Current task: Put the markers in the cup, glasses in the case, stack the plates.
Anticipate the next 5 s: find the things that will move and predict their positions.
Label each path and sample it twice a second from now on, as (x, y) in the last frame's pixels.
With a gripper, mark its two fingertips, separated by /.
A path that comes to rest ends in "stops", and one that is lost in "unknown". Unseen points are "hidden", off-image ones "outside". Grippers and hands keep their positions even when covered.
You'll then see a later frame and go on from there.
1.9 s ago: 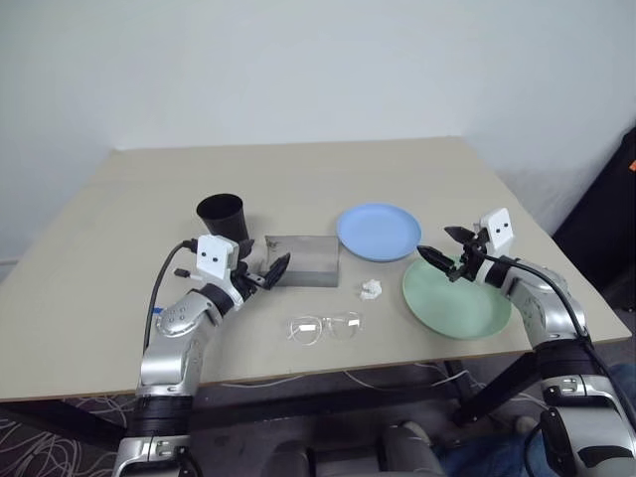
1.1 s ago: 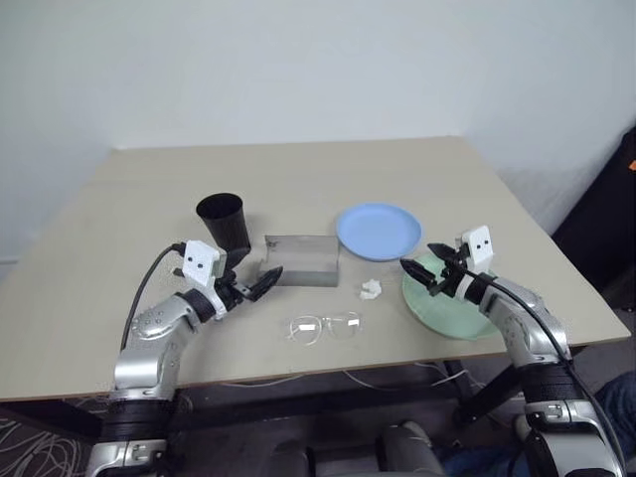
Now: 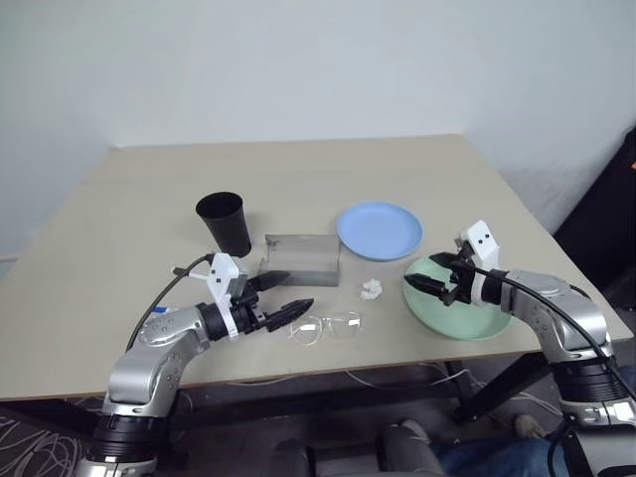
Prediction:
green plate: (457, 296) (457, 296) (457, 296) (454, 280) (477, 251) (454, 221) (399, 213) (380, 223) stops
left gripper: (314, 300)/(290, 273) (326, 307)/(303, 279) (330, 309)/(306, 281) (330, 311)/(306, 282) (331, 311)/(306, 282) (332, 309)/(308, 280) (334, 307)/(311, 277) (334, 307)/(310, 277) (328, 302)/(304, 273) stops
right gripper: (403, 277)/(428, 256) (401, 320)/(425, 297) (402, 321)/(418, 296) (415, 301)/(418, 290) (432, 273)/(433, 262) (415, 249)/(416, 238) (378, 245)/(379, 236) (359, 244)/(370, 221) (368, 256)/(379, 228) (367, 288)/(378, 264) (368, 288)/(373, 279)

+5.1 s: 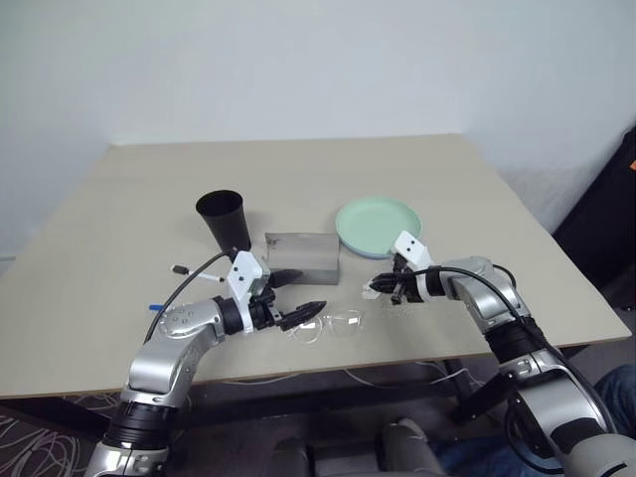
crumpled white paper: (372, 289) (368, 257) (376, 251) (384, 245) (391, 241) stops
clear glasses: (325, 327) (325, 327) (325, 327) (325, 327) (325, 327) (325, 327) (325, 327) (324, 325) (326, 325) (329, 313) (324, 273)
left gripper: (327, 302)/(303, 272) (326, 303)/(302, 273) (323, 306)/(301, 275) (320, 309)/(299, 276) (314, 313)/(297, 278) (317, 324)/(311, 288) (324, 329)/(327, 302) (328, 327)/(331, 309) (327, 321)/(329, 315) (330, 309)/(331, 304) (326, 270)/(327, 265)
right gripper: (369, 286)/(372, 281) (368, 248)/(370, 244) (366, 249)/(374, 238) (365, 250)/(379, 232) (364, 267)/(380, 241) (356, 283)/(370, 255) (354, 292)/(370, 264) (353, 291)/(370, 265) (353, 289)/(371, 263) stops

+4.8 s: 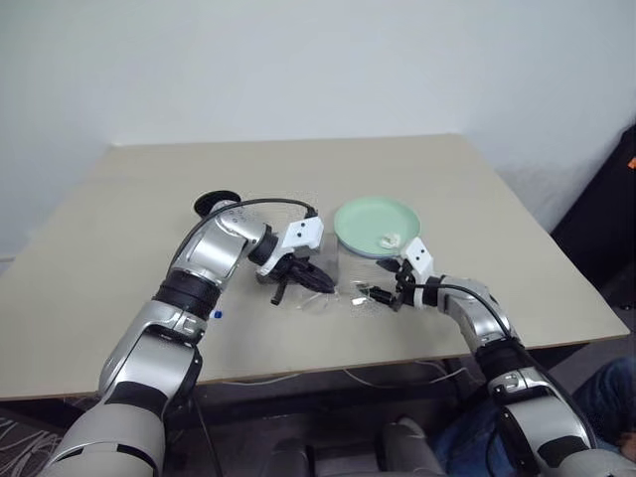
clear glasses: (333, 296) (310, 240) (304, 252) (297, 264) (295, 270) (295, 270) stops
left gripper: (334, 292)/(335, 287) (313, 236)/(314, 232) (305, 248)/(306, 243) (298, 260)/(299, 255) (293, 276)/(294, 271) (294, 274)/(295, 270) (301, 267)/(300, 246) (303, 253)/(300, 225) (304, 235)/(301, 221) (301, 231)/(299, 225) (295, 236)/(294, 231)

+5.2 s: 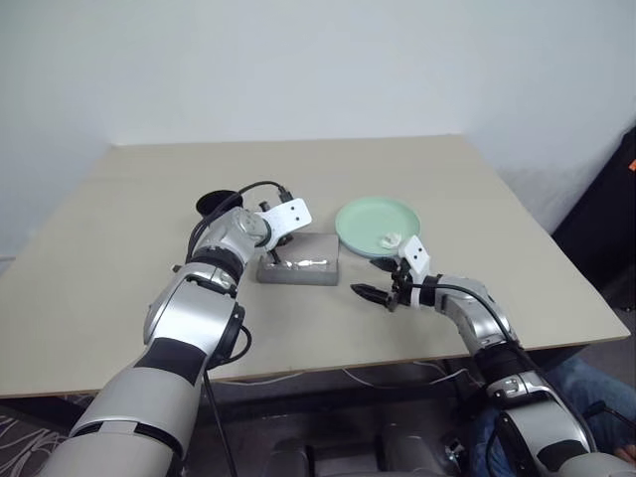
clear glasses: (294, 265) (294, 265) (294, 265) (297, 269) (298, 269) (297, 273) (294, 280) (292, 286) stops
gray glasses case: (300, 260) (300, 260) (300, 260) (301, 263) (300, 270) (299, 276) (296, 282) (294, 287) (296, 279) stops
left gripper: (293, 238)/(292, 234) (300, 231)/(299, 226) (303, 237)/(302, 232) (301, 242)/(301, 237) (300, 260)/(299, 255) (299, 268)/(298, 262) (299, 271)/(297, 263) (298, 274)/(295, 264) (301, 233)/(297, 225) (296, 226)/(291, 219) (295, 230)/(290, 224)
right gripper: (350, 286)/(369, 261) (346, 290)/(364, 265) (345, 294)/(365, 269) (343, 291)/(362, 266) (340, 290)/(360, 265) (339, 290)/(359, 265) (338, 290)/(357, 265) (337, 289)/(356, 264) stops

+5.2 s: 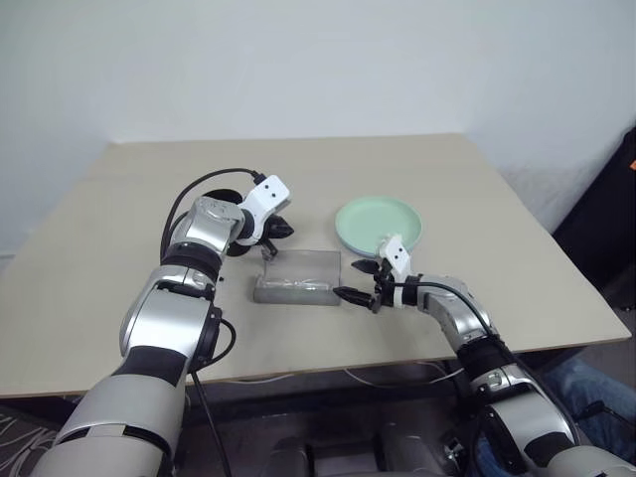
blue-capped marker: hidden hidden (186, 312) (186, 312) (186, 312) (185, 312) (184, 312) (182, 312) (182, 312) (182, 312) (175, 321)
left gripper: (294, 232)/(289, 226) (295, 246)/(291, 239) (297, 264)/(294, 256) (295, 277)/(294, 269) (291, 291)/(290, 283) (273, 300)/(274, 287) (232, 310)/(238, 286) (190, 320)/(203, 284) (173, 331)/(190, 294) (164, 344)/(185, 306) (175, 331)/(182, 317)

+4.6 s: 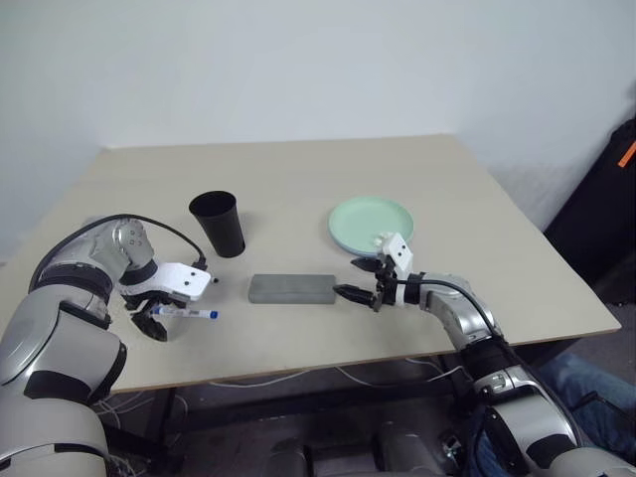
blue-capped marker: (182, 312) (174, 323) (287, 251) (247, 148) (215, 143) (209, 166) hidden hidden (220, 227) stops
left gripper: (166, 341)/(185, 307) (178, 328)/(181, 319) (290, 256)/(287, 247) (252, 152)/(244, 144) (221, 147)/(213, 141) (215, 170)/(206, 166) (228, 188)/(204, 179) (244, 186)/(211, 167) (227, 227)/(215, 197) (203, 274)/(208, 240) (181, 296)/(191, 258)

